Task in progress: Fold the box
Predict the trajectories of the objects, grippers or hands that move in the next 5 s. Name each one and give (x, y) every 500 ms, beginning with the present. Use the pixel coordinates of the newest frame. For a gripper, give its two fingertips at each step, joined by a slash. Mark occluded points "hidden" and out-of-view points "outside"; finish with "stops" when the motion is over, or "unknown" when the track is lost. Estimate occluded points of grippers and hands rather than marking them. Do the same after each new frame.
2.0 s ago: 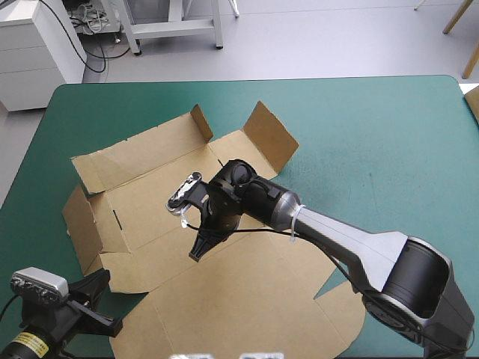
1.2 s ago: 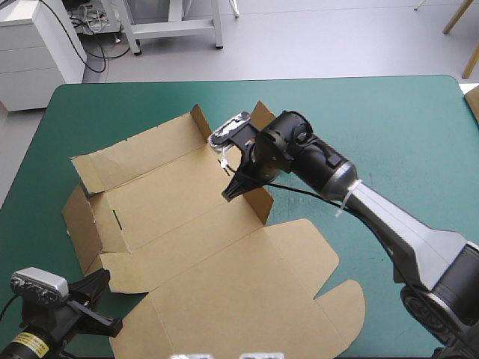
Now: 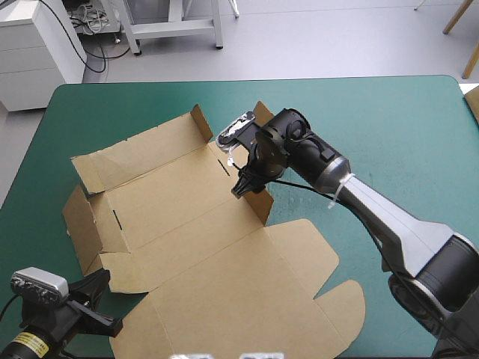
brown cardboard box: (214, 242) (214, 242) (214, 242) (215, 242) (226, 241) (258, 242) (256, 253) (256, 247) stops
right gripper: (250, 182)/(269, 162) (254, 190)/(271, 173) (253, 198)/(269, 182) (252, 205)/(267, 192) (263, 200)/(267, 196) (281, 184)/(284, 180) (255, 183)/(256, 179) (248, 181)/(248, 177) (253, 165)/(258, 155) (259, 146)/(272, 129) (296, 129)/(316, 108)

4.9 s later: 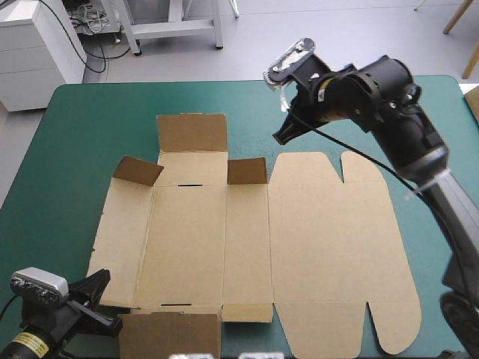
brown cardboard box: (256, 245) (256, 245) (256, 245) (256, 245) (256, 245) (256, 245) (256, 245) (256, 245) (256, 245) (258, 245) (237, 244)
left gripper: (103, 269)/(109, 272) (103, 269)/(109, 272) (102, 269)/(110, 273) (92, 265)/(122, 275) (95, 256)/(128, 267) (113, 234)/(142, 243) (125, 225)/(144, 231) (113, 242)/(130, 244) (106, 258)/(123, 256) (124, 263)/(133, 261) (108, 246)/(113, 246)
right gripper: (290, 123)/(311, 101) (334, 183)/(358, 163) (364, 263)/(389, 248) (372, 273)/(397, 262) stops

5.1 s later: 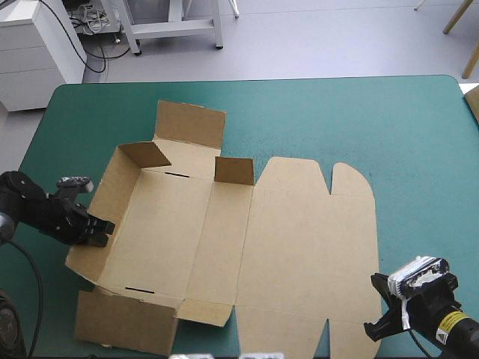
brown cardboard box: (230, 243) (221, 231) (239, 233) (257, 239) (264, 245) (266, 250) (268, 254) stops
left gripper: (101, 241)/(107, 241) (106, 194)/(111, 197) (144, 159)/(147, 162) (191, 160)/(193, 165) (207, 173)/(207, 178) (208, 180)/(209, 184) (210, 184)/(211, 189) stops
right gripper: (373, 275)/(398, 264) (372, 276)/(397, 264) (370, 277)/(396, 265) (370, 277)/(395, 266) (373, 274)/(399, 263) (372, 274)/(397, 262) (371, 272)/(395, 260) (376, 256)/(401, 244) (363, 178)/(390, 168) (349, 144)/(370, 137) (350, 147)/(354, 145)

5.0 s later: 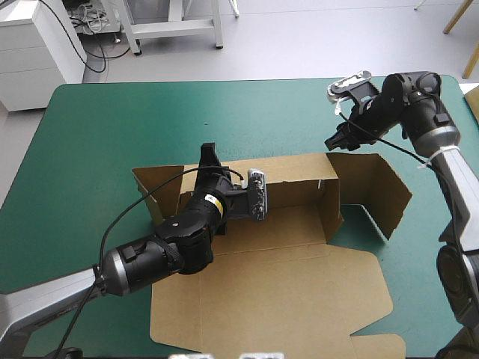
brown cardboard box: (269, 257) (269, 257) (266, 257) (263, 258) (263, 258) (263, 258) (263, 258) (264, 259) (268, 261) (269, 255) (282, 248)
left gripper: (211, 187)/(212, 191) (211, 187)/(212, 191) (213, 186)/(214, 191) (214, 186)/(215, 191) (214, 186)/(215, 191) (213, 186)/(214, 191) (213, 186)/(214, 191) (217, 188)/(218, 199) (229, 196)/(234, 232) (223, 192)/(229, 226) (182, 140)/(200, 169)
right gripper: (350, 147)/(354, 145) (346, 152)/(350, 150) (349, 166)/(354, 163) (343, 192)/(347, 189) (328, 215)/(331, 212) (317, 212)/(322, 209) (312, 203)/(326, 198) (319, 196)/(324, 194) (310, 183)/(316, 181) (313, 178)/(318, 176) (330, 167)/(335, 165)

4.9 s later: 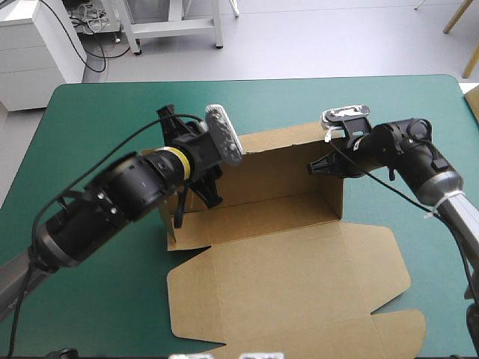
brown cardboard box: (280, 251) (292, 240) (290, 225) (290, 229) (291, 229) (293, 227) (293, 227) (297, 218) (307, 186) (314, 177) (314, 177)
left gripper: (189, 142)/(207, 175) (156, 131)/(168, 143) (148, 188)/(147, 206) (124, 245)/(130, 249) (100, 264)/(106, 266) (99, 273)/(105, 276) (101, 285)/(107, 287) (103, 286)/(108, 289) (103, 286)/(108, 289) (103, 280)/(108, 283) (89, 251)/(113, 257)
right gripper: (329, 170)/(335, 168) (334, 154)/(339, 153) (324, 140)/(329, 138) (323, 150)/(329, 149) (322, 146)/(334, 143) (324, 131)/(349, 126) (328, 136)/(350, 130) (328, 146)/(342, 141) (351, 112)/(358, 109) (366, 99)/(372, 97) (367, 98)/(373, 96)

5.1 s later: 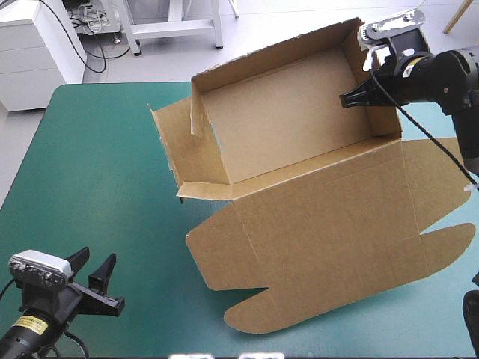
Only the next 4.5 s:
brown cardboard box: (314, 177) (314, 176) (314, 176) (314, 176) (311, 180) (307, 184) (303, 188) (303, 196) (296, 206) (287, 218)
left gripper: (88, 248)/(114, 254) (91, 244)/(123, 251) (122, 205)/(130, 203) (134, 173)/(141, 176) (161, 171)/(165, 174) (187, 169)/(189, 173) (198, 164)/(198, 169) (197, 147)/(198, 152) (192, 139)/(193, 144) (187, 151)/(188, 156)
right gripper: (367, 98)/(373, 96) (367, 98)/(373, 96) (367, 98)/(373, 96) (367, 98)/(373, 96) (362, 102)/(368, 100) (357, 106)/(363, 104) (348, 111)/(354, 109) (342, 116)/(348, 114) (330, 121)/(336, 119) (309, 127)/(315, 124)

